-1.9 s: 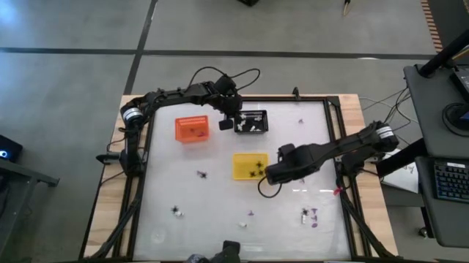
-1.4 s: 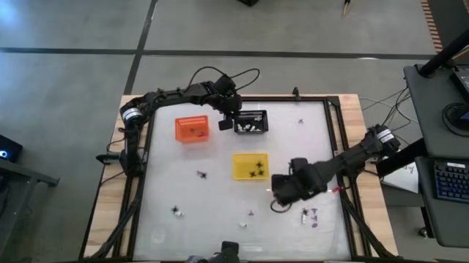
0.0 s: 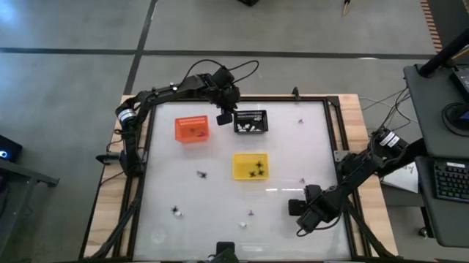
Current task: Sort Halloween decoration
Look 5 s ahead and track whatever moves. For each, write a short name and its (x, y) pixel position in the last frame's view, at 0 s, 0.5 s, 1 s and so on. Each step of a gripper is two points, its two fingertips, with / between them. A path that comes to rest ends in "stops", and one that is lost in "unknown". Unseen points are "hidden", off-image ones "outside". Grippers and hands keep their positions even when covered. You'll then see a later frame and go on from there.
robot's left gripper: (237, 109)/(237, 112) (236, 110)/(236, 113) (236, 110)/(236, 113) (236, 109)/(235, 113) (229, 109)/(229, 113) (221, 110)/(221, 114) (218, 108)/(218, 112) (217, 106)/(217, 109) (208, 112)/(208, 116) (199, 139)/(199, 142) (198, 159)/(198, 162)
robot's right gripper: (303, 211)/(311, 211) (306, 212)/(308, 212) (307, 213)/(307, 213) (302, 209)/(302, 209) (288, 190)/(288, 190) (268, 166)/(268, 166) (262, 163)/(263, 163) (260, 161)/(261, 161) (258, 157)/(263, 157) (264, 156)/(268, 155) (269, 166)/(273, 164)

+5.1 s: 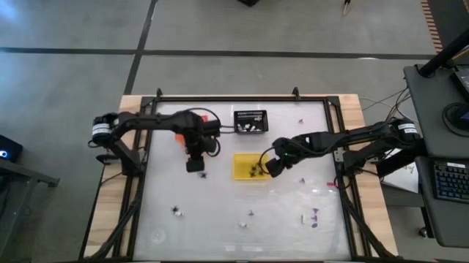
robot's left gripper: (198, 162)/(199, 165) (201, 165)/(201, 168) (201, 167)/(202, 170) (199, 168)/(200, 172) (199, 170)/(199, 173) (197, 171)/(197, 171) (201, 167)/(201, 167) (201, 141)/(201, 141) (195, 125)/(195, 125) stops
robot's right gripper: (269, 169)/(273, 166) (270, 169)/(273, 167) (271, 170)/(274, 168) (270, 170)/(274, 168) (270, 170)/(274, 168) (271, 170)/(274, 168) (271, 170)/(274, 168) (271, 171)/(275, 168) (274, 171)/(277, 168) (281, 159)/(286, 158) (283, 140)/(288, 141)

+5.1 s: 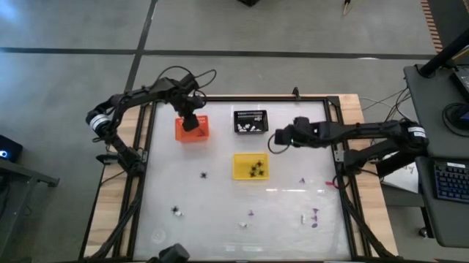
robot's left gripper: (195, 121)/(196, 124) (191, 117)/(192, 120) (187, 113)/(188, 116) stops
robot's right gripper: (284, 137)/(289, 138) (282, 146)/(287, 146) (285, 180)/(290, 180) (301, 210)/(307, 210) (301, 223)/(307, 222) (303, 222)/(304, 222) (287, 205)/(288, 205) (269, 155)/(269, 155) (263, 121)/(265, 121) (257, 117)/(258, 117) (250, 117)/(253, 116)

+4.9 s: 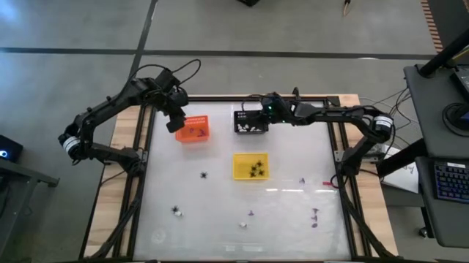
robot's right gripper: (250, 116)/(252, 116) (261, 114)/(266, 112) (290, 114)/(296, 113) (299, 119)/(304, 119) (299, 119)/(304, 119) (301, 121)/(303, 121) (299, 116)/(299, 116) (275, 112)/(276, 112) (240, 103)/(240, 103) (216, 109)/(216, 109) (202, 121)/(202, 121)

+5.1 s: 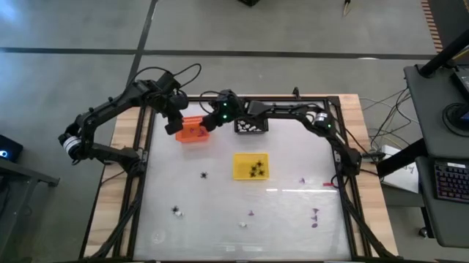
robot's left gripper: (182, 118)/(183, 121) (182, 118)/(183, 121) (182, 118)/(183, 121) (180, 127)/(181, 130) (175, 141)/(176, 144) (176, 148)/(177, 151) (188, 158)/(188, 161) (190, 164)/(190, 167) (195, 165)/(195, 168) (199, 173)/(199, 176) (203, 174)/(203, 177)
robot's right gripper: (200, 123)/(200, 123) (199, 123)/(199, 123) (199, 123)/(200, 123) (217, 131)/(219, 130) (255, 143)/(257, 140) (264, 159)/(266, 157) (274, 175)/(276, 172) (276, 180)/(278, 177) (295, 183)/(298, 182) stops

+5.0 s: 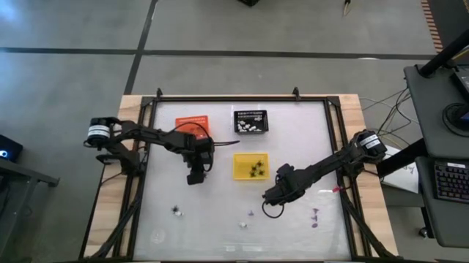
black toy spider: (204, 175) (204, 175) (215, 173) (226, 171) (237, 169) (242, 165) (245, 165) stops
robot's left gripper: (203, 174)/(203, 177) (204, 176)/(204, 178) (205, 177)/(205, 177) (216, 173)/(216, 173) (237, 167)/(237, 167) (242, 163)/(242, 163) (239, 161)/(239, 165) (234, 158)/(233, 162) (226, 155)/(225, 159) (222, 156)/(222, 160) (222, 156)/(221, 160)
robot's right gripper: (295, 186)/(298, 184) (295, 186)/(298, 184) (295, 185)/(298, 183) (295, 184)/(297, 182) (295, 185)/(298, 183) (299, 186)/(302, 184) (302, 180)/(305, 179) (312, 180)/(315, 179) (303, 178)/(306, 178) stops

